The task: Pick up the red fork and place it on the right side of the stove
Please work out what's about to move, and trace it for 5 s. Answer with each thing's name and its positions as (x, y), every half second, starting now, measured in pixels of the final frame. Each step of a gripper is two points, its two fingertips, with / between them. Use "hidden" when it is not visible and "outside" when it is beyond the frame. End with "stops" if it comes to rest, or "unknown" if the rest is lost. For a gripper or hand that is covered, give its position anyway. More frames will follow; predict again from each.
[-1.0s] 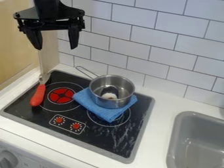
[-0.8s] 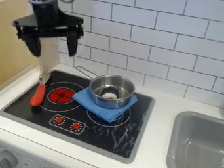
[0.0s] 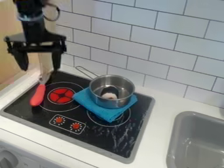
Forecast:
red-handled fork: (40, 90) (40, 90) (40, 90) (38, 90) (36, 90) (38, 82) (41, 69) (80, 62) (116, 73) (140, 93) (157, 107)
black robot gripper: (25, 70)/(56, 70) (22, 86)/(51, 83) (22, 101)/(49, 98) (24, 99)/(46, 97) (27, 98)/(43, 96) (30, 90)/(44, 88) (34, 77)/(49, 75) (72, 69)/(87, 69) (108, 81)/(122, 82) (131, 100)/(146, 103) (147, 114)/(162, 119)

